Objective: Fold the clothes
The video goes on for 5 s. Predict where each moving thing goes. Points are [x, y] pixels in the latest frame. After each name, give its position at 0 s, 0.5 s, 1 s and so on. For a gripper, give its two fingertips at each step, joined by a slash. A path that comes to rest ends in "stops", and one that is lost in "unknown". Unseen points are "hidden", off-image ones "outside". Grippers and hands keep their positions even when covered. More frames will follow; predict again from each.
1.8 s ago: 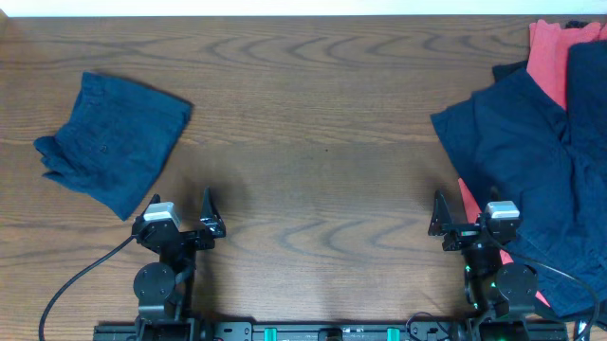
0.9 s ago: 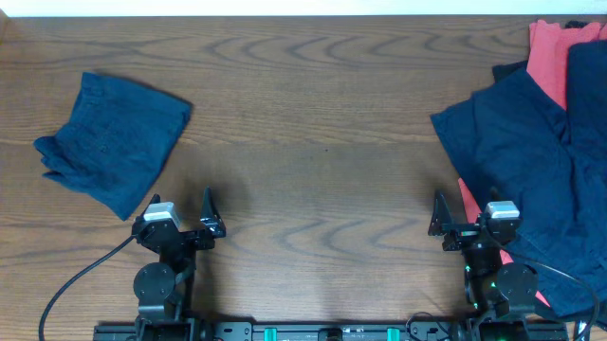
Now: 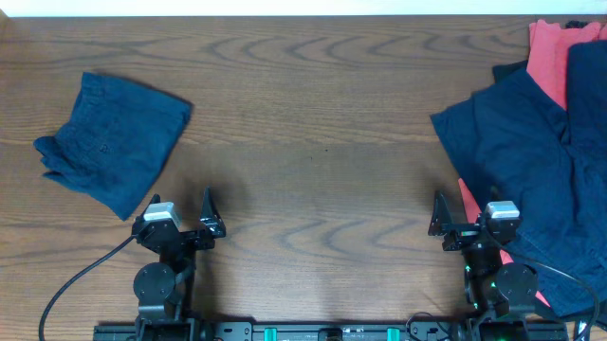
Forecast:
navy blue shorts: [543, 172] [543, 172] [543, 172] [543, 172] [543, 172] [544, 172] [546, 171] [547, 170] [511, 163] [464, 158] [451, 155]
robot's left gripper: [160, 195]/[208, 190] [160, 195]/[208, 190] [160, 195]/[208, 190] [161, 196]/[208, 190] [175, 206]/[221, 201] [177, 199]/[224, 192] [184, 204]/[229, 196] [185, 203]/[230, 195] [185, 202]/[229, 195] [185, 199]/[230, 191] [222, 202]/[260, 192]
robot's right gripper: [438, 191]/[489, 189] [438, 191]/[489, 189] [438, 191]/[489, 189] [437, 190]/[487, 186] [439, 194]/[489, 194] [432, 149]/[479, 153] [438, 144]/[473, 147] [466, 148]/[466, 148] [422, 125]/[422, 125] [324, 123]/[337, 118] [429, 141]/[468, 145]

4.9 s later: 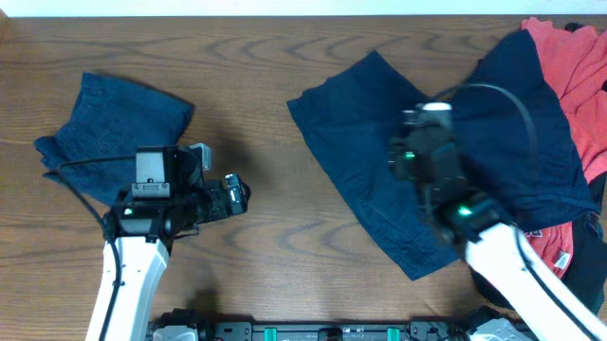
navy blue shorts: [451, 155] [451, 155] [451, 155] [414, 156] [382, 149] [353, 140] [324, 132] [320, 132] [301, 136] [294, 139] [298, 143]
red printed t-shirt: [543, 156] [543, 156] [543, 156] [541, 156] [540, 157] [539, 157] [538, 157] [563, 150] [564, 160] stops
black garment: [539, 177] [539, 177] [539, 177] [539, 177] [538, 177] [537, 177] [536, 177] [551, 167] stops
robot's left gripper: [210, 200]/[250, 191] [291, 221]/[328, 210] [378, 232]/[410, 221] [346, 219]/[346, 219] [219, 144]/[230, 132] [298, 189]/[314, 186] [337, 214]/[357, 215] [319, 235]/[343, 235] [233, 211]/[257, 199] [206, 226]/[232, 212] [216, 232]/[244, 218]
robot's right gripper: [401, 136]/[437, 136] [481, 160]/[525, 174] [488, 163]/[534, 180] [478, 174]/[527, 190] [463, 184]/[487, 189] [444, 200]/[451, 201] [479, 198]/[486, 202] [560, 240]/[565, 248] [490, 170]/[507, 182] [429, 173]/[453, 181] [439, 166]/[439, 166]

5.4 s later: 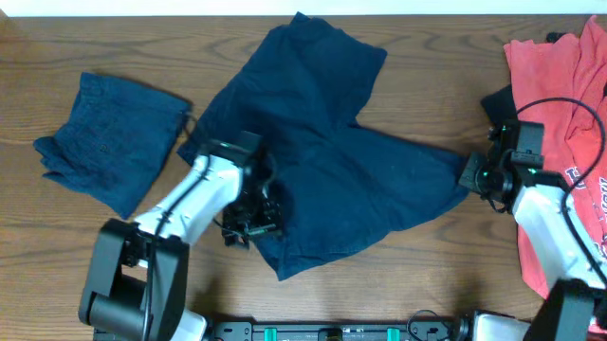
navy blue shorts: [314, 152] [316, 152] [316, 152] [316, 152] [316, 153] [327, 159] [350, 165] [360, 160] [338, 160] [322, 162] [319, 157]
robot's left gripper: [250, 247]/[281, 242] [278, 258]/[307, 278] [277, 269]/[300, 298] [281, 253]/[302, 288] [289, 261]/[298, 280] [288, 269]/[289, 270] [291, 262]/[292, 263] [263, 208]/[264, 209] [244, 158]/[246, 158] [223, 162]/[224, 162] [193, 168]/[223, 159]
robot's right gripper: [471, 174]/[471, 174] [474, 179]/[474, 179] [474, 181]/[474, 181] [474, 182]/[474, 182] [474, 182]/[474, 182] [481, 191]/[481, 191] [532, 167]/[532, 167] [474, 82]/[474, 82] [426, 84]/[426, 84] [404, 93]/[405, 93] [399, 108]/[412, 108]

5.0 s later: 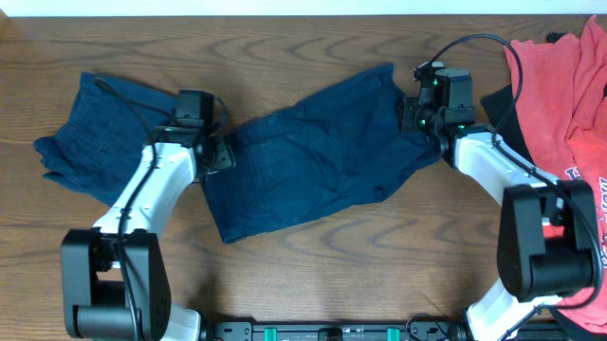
navy blue shorts: [319, 157] [319, 157] [326, 158] [338, 161] [339, 162] [327, 170] [308, 181] [315, 184] [322, 185] [338, 185] [343, 186]
robot's left gripper: [193, 167]/[223, 158] [209, 195]/[239, 186] [205, 212]/[243, 200] [219, 212]/[256, 196] [246, 191]/[247, 191] [241, 186]/[242, 185] [240, 159]/[241, 159] [241, 152]/[242, 152] [264, 152]/[265, 152] [352, 167]/[353, 167] [377, 172]/[379, 172]
robot's right gripper: [399, 106]/[412, 106] [400, 140]/[422, 141] [412, 154]/[429, 159] [425, 168]/[446, 173] [418, 136]/[428, 136] [343, 172]/[346, 171] [273, 217]/[277, 214] [354, 182]/[363, 180] [377, 201]/[385, 200] stops

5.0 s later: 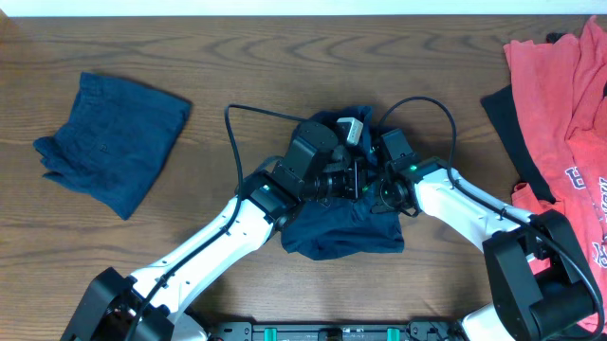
navy blue shorts: [343, 187] [348, 192] [351, 193] [356, 186] [365, 167] [372, 151] [370, 151] [364, 169] [356, 190] [356, 201] [331, 187]
robot's left gripper: [377, 172]/[380, 172] [370, 172]/[389, 174] [341, 181]/[364, 183] [292, 188]/[322, 187] [291, 222]/[320, 219] [275, 193]/[304, 187] [255, 188]/[285, 179] [243, 179]/[271, 169] [237, 154]/[275, 148] [287, 167]/[319, 173] [312, 182]/[312, 182]
robot's right gripper: [378, 203]/[386, 202] [409, 179]/[419, 179] [401, 182]/[412, 182] [372, 235]/[382, 234] [385, 201]/[403, 203] [372, 105]/[387, 103] [342, 122]/[359, 119] [313, 198]/[323, 189] [332, 161]/[362, 140] [352, 162]/[389, 144] [356, 167]/[394, 149]

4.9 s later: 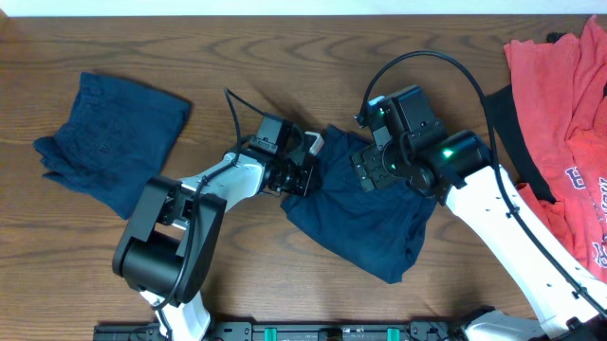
navy blue shorts: [361, 204] [209, 120] [132, 99] [123, 129] [120, 132] [115, 134] stops
robot's left gripper: [319, 183]/[320, 184] [211, 105]/[212, 104] [86, 123]/[87, 122] [58, 171]/[84, 135] [114, 111]/[153, 87] [205, 173]/[250, 173] [174, 187]/[228, 195] [164, 200]/[221, 210] [170, 220]/[224, 228] stops
robot's right gripper: [355, 167]/[392, 149] [360, 166]/[400, 149] [362, 169]/[401, 152] [362, 171]/[404, 154] [402, 123]/[448, 132] [436, 146]/[482, 162] [448, 175]/[499, 183] [448, 217]/[498, 226] [447, 241]/[498, 251] [439, 200]/[492, 195] [432, 193]/[484, 187]

